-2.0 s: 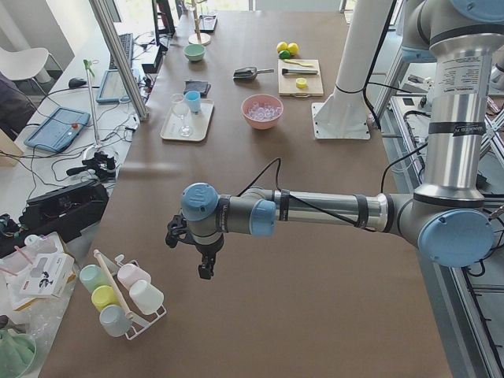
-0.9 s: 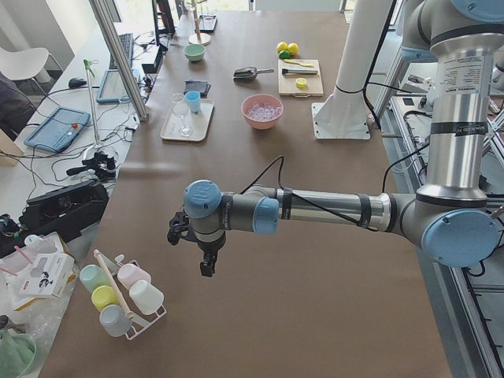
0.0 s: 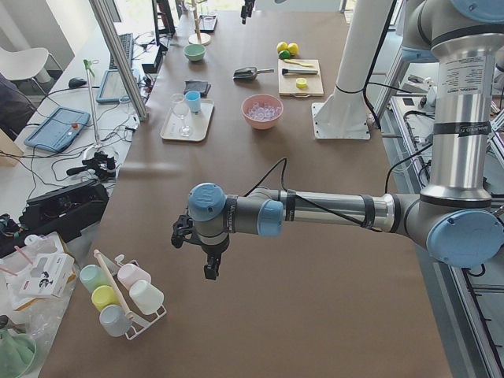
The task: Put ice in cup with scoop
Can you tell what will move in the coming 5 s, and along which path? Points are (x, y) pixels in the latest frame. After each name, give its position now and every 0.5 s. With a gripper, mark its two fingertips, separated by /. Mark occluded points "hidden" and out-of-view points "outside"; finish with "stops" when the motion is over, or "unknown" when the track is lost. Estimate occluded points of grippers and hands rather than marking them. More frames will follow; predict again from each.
metal scoop: (249, 73) (249, 73) (249, 73) (249, 73) (249, 73) (250, 71) (251, 68) (247, 61) (243, 54) (247, 57) (251, 61)
robot's left gripper: (215, 274)/(222, 246) (211, 257)/(221, 231) (212, 227)/(224, 204) (210, 205)/(225, 186) (207, 190)/(226, 180) (214, 175)/(234, 168) (224, 165)/(244, 161) (240, 153)/(259, 151) (248, 144)/(267, 144) (251, 138)/(270, 138) (249, 137)/(267, 138)
robot's right gripper: (244, 23)/(249, 16) (248, 40)/(252, 33) (260, 62)/(263, 53) (265, 71)/(267, 61) (265, 75)/(266, 67) (267, 73)/(267, 70) (270, 67)/(270, 64) (269, 53)/(268, 51) (262, 44)/(260, 42) (261, 41)/(258, 39) (264, 46)/(260, 44)

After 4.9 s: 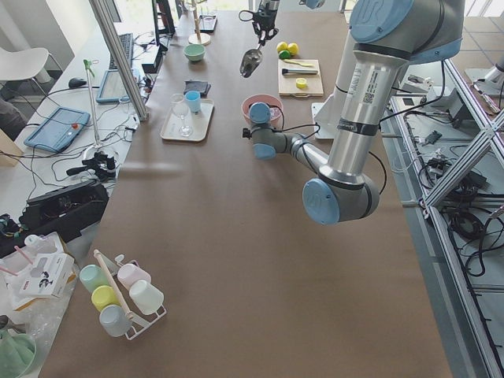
metal scoop: (251, 61) (253, 64) (254, 68) (256, 73) (257, 80) (258, 85) (258, 90) (258, 92) (259, 93) stops
robot's left gripper: (249, 138)/(268, 138) (249, 131)/(267, 131) (252, 129)/(269, 129) stops
robot's right gripper: (264, 45)/(260, 44) (262, 48)/(258, 48) (261, 44)/(257, 44) (260, 49)/(256, 49) (260, 55)/(256, 55) (262, 62)/(258, 62) (261, 67)/(257, 67) (261, 70)/(257, 69) (262, 72)/(258, 72) (263, 76)/(259, 76) (264, 82)/(260, 82)

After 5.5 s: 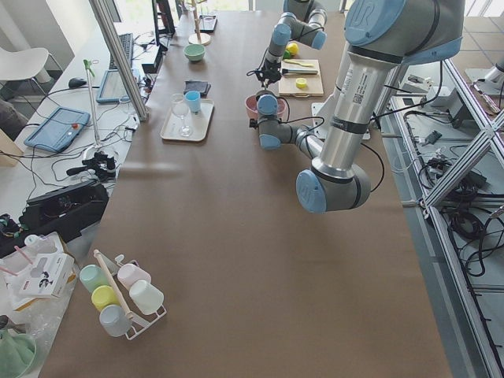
metal scoop: (264, 97) (258, 91) (253, 85) (244, 79) (228, 75) (213, 75) (202, 73) stops
robot's left gripper: (256, 128)/(273, 128) (256, 125)/(273, 125) (256, 125)/(273, 125) (256, 128)/(273, 128) (256, 134)/(274, 133) (257, 136)/(275, 135) (256, 134)/(274, 132) (242, 136)/(261, 132) (214, 151)/(233, 143) (199, 202)/(214, 183) (201, 258)/(211, 234)
robot's right gripper: (266, 86)/(263, 86) (267, 86)/(263, 86) (262, 79)/(258, 79) (255, 70)/(252, 69) (247, 69)/(244, 67) (233, 68)/(231, 66) (224, 63)/(222, 61) (223, 61)/(220, 59) stops

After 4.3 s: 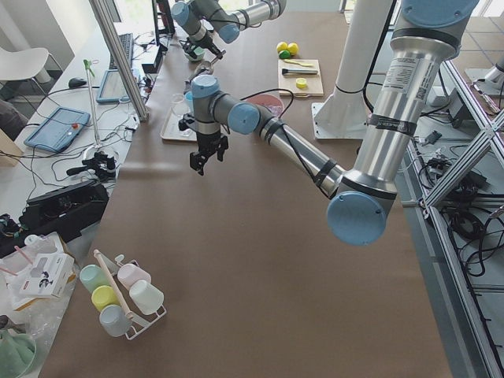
metal scoop: (202, 73) (202, 75) (203, 76) (204, 76) (205, 75) (210, 67) (218, 51) (232, 40) (241, 38) (244, 44) (248, 50)
robot's left gripper: (202, 173)/(220, 161) (201, 236)/(212, 213) (201, 274)/(211, 249) (206, 284)/(215, 258) (207, 285)/(216, 259) (206, 283)/(215, 257) (204, 281)/(214, 256) (205, 281)/(215, 255) (207, 271)/(216, 246) (205, 266)/(215, 241) (208, 264)/(218, 239)
robot's right gripper: (222, 57)/(220, 55) (222, 57)/(219, 54) (224, 57)/(222, 55) (225, 55)/(222, 53) (225, 55)/(222, 52) (228, 52)/(225, 50) (238, 40)/(236, 38) (253, 33)/(252, 31) (262, 34)/(261, 31) (262, 40)/(263, 38) (262, 43)/(262, 38)

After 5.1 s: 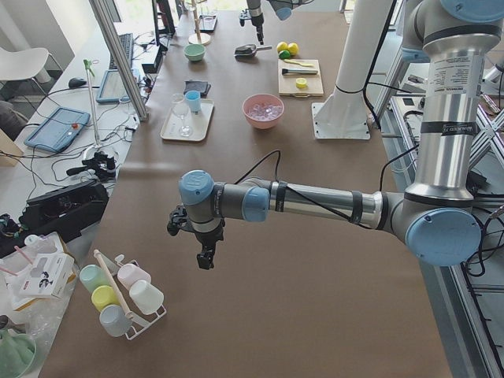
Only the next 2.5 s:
robot's left gripper: (210, 266)/(220, 241) (220, 268)/(229, 242) (224, 263)/(233, 239) (227, 268)/(235, 243) (230, 276)/(237, 251) (235, 284)/(241, 258)
robot's right gripper: (262, 44)/(262, 38) (262, 38)/(261, 30) (259, 21)/(258, 13) (262, 5)/outside stops

